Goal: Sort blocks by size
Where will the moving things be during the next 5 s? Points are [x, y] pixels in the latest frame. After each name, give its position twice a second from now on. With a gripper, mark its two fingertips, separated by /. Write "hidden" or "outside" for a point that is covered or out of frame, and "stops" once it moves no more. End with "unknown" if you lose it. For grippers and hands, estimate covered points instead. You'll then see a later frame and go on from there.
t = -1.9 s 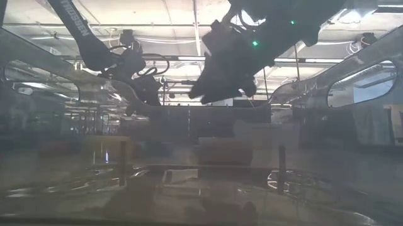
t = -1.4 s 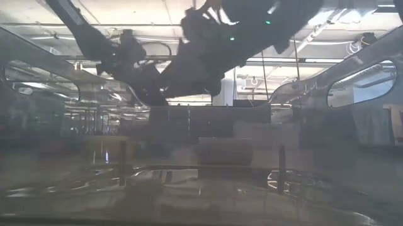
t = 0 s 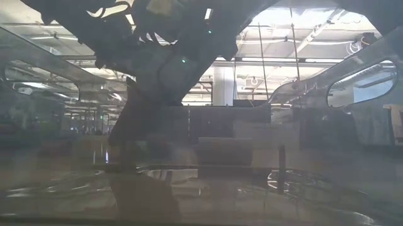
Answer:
yellow block: [100, 149] [96, 149] [93, 149] [69, 151] [49, 152] [49, 152] [49, 152] [49, 152] [49, 152] [49, 152] hidden
robot's left gripper: [138, 75]/[142, 72] [141, 71]/[145, 68] [145, 65]/[150, 62] [146, 63]/[150, 59] [144, 68]/[146, 63] [86, 60]/[67, 44] [61, 81]/[19, 73] [66, 136]/[27, 140] [74, 155]/[41, 161] [94, 149]/[77, 153] [131, 100]/[125, 101]
robot's right gripper: [110, 148]/[118, 147] [108, 160]/[117, 158] [119, 162]/[124, 161] [115, 128]/[123, 130] [130, 106]/[142, 108] [193, 34]/[197, 42] [233, 74]/[236, 81] [236, 83]/[240, 89] [236, 82]/[239, 89] [243, 85]/[244, 92] [241, 84]/[243, 91]

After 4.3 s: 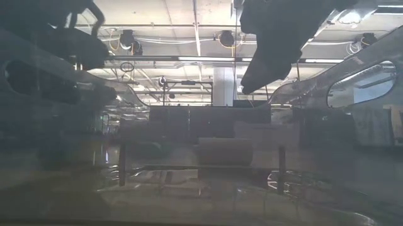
clear plastic bin: [205, 141] [205, 141] [205, 141] [205, 141] [205, 141] [205, 141] [205, 141] [205, 141] [181, 141] stops
tan wooden cylinder: [225, 151] [225, 151] [225, 151] [225, 151] [225, 151] [225, 151] [225, 151] [225, 151] [225, 151] [219, 151] [204, 113]
robot's left gripper: [83, 154]/[62, 159] [116, 116]/[107, 118] [148, 94]/[146, 96] [155, 91]/[156, 92] [154, 113]/[157, 114] [152, 128]/[155, 130] [156, 123]/[159, 125] [168, 93]/[170, 93] [176, 75]/[176, 74] [177, 74]/[176, 71] [174, 76]/[171, 73]
robot's right gripper: [242, 85]/[244, 92] [242, 85]/[244, 92] [239, 82]/[242, 90] [235, 121]/[240, 124] [216, 122]/[222, 125] [216, 122]/[222, 125] [218, 124]/[223, 128] [226, 136]/[225, 138] [233, 166]/[230, 164] [226, 160]/[225, 158] [209, 111]/[212, 111]

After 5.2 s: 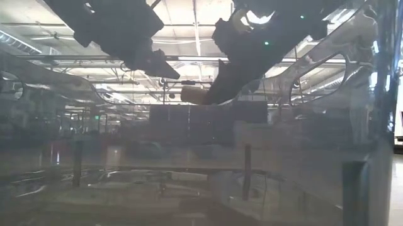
tan wooden cylinder: [197, 95] [193, 93] [189, 89] [185, 85] [183, 85] [183, 82] [181, 81] [173, 90] [152, 111] [134, 130] [134, 132]
robot's left gripper: [177, 76]/[171, 72] [189, 78]/[183, 76] [184, 88]/[177, 82] [187, 89]/[179, 83] [189, 85]/[183, 81] [188, 85]/[183, 81] [188, 83]/[185, 79] [181, 89]/[181, 87] [160, 103]/[162, 102] [150, 123]/[154, 123] [148, 125]/[152, 125]
robot's right gripper: [203, 103]/[207, 103] [200, 100]/[204, 101] [196, 96]/[201, 98] [194, 93]/[198, 94] [192, 90]/[196, 91] [190, 88]/[195, 89] [189, 86]/[193, 87] [196, 91]/[205, 93] [198, 95]/[207, 98] [197, 95]/[206, 98] [196, 96]/[205, 100]

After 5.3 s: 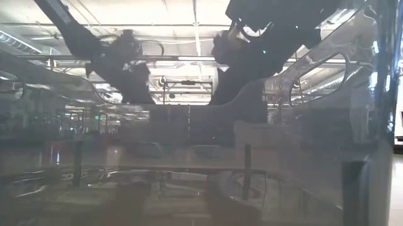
light blue half-round block: [209, 152] [209, 152] [209, 152] [209, 152] [208, 136] [200, 102] [192, 68] [182, 30] [194, 70] [202, 113] [205, 157]
robot's left gripper: [154, 111]/[157, 109] [163, 96]/[161, 91] [165, 111]/[162, 107] [174, 103]/[170, 98] [172, 98]/[164, 93] [178, 79]/[167, 73] [181, 92]/[178, 90] [178, 98]/[178, 97] [175, 102]/[177, 98] [160, 104]/[163, 100] [152, 106]/[156, 102]
robot's right gripper: [205, 116]/[212, 119] [204, 140]/[212, 138] [203, 153]/[213, 150] [206, 152]/[211, 151] [199, 131]/[203, 131] [189, 93]/[193, 97] [191, 67]/[191, 76] [192, 35]/[186, 52] [211, 72]/[198, 87] [218, 107]/[195, 113] [204, 52]/[176, 59]

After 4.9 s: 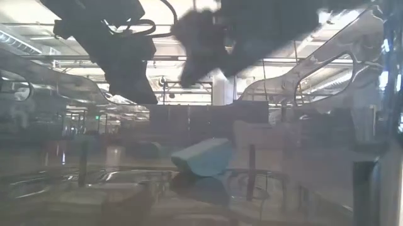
light blue half-round block: [203, 158] [214, 157] [206, 159] [206, 159] [210, 159] stops
dark blue half-round block: [147, 150] [147, 150] [147, 150] [163, 150] [171, 151] [173, 150] [164, 128] [160, 78] [165, 20] [167, 111] [169, 165]
green block: [151, 151] [151, 151] [151, 151] [146, 151] [143, 151] [142, 151] [139, 152] stops
robot's left gripper: [151, 107]/[155, 103] [153, 97]/[156, 92] [147, 92]/[150, 87] [137, 96]/[140, 94] [138, 95]/[141, 93] [138, 95]/[141, 93] [139, 94]/[141, 93] [141, 95]/[144, 96] [140, 98]/[144, 97] stops
robot's right gripper: [222, 77]/[183, 86] [177, 51]/[171, 51] [161, 123]/[161, 121] [162, 140]/[163, 137] [158, 153]/[159, 149] [160, 152]/[160, 150] [156, 139]/[157, 138] [151, 74]/[149, 79] [168, 47]/[149, 53] [168, 72]/[146, 78] [166, 63]/[136, 78]

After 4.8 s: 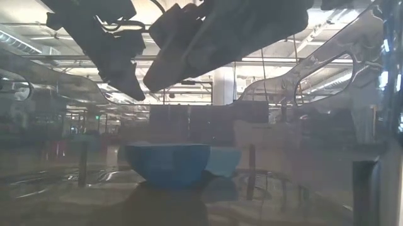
robot's right gripper: [179, 72]/[147, 85] [145, 39]/[141, 45] [138, 93]/[149, 97] [138, 129]/[150, 129] [135, 146]/[146, 145] [137, 143]/[147, 143] [139, 143]/[142, 143] [137, 110]/[139, 111] [131, 66]/[133, 68] [143, 48]/[144, 51] [150, 89]/[154, 91]

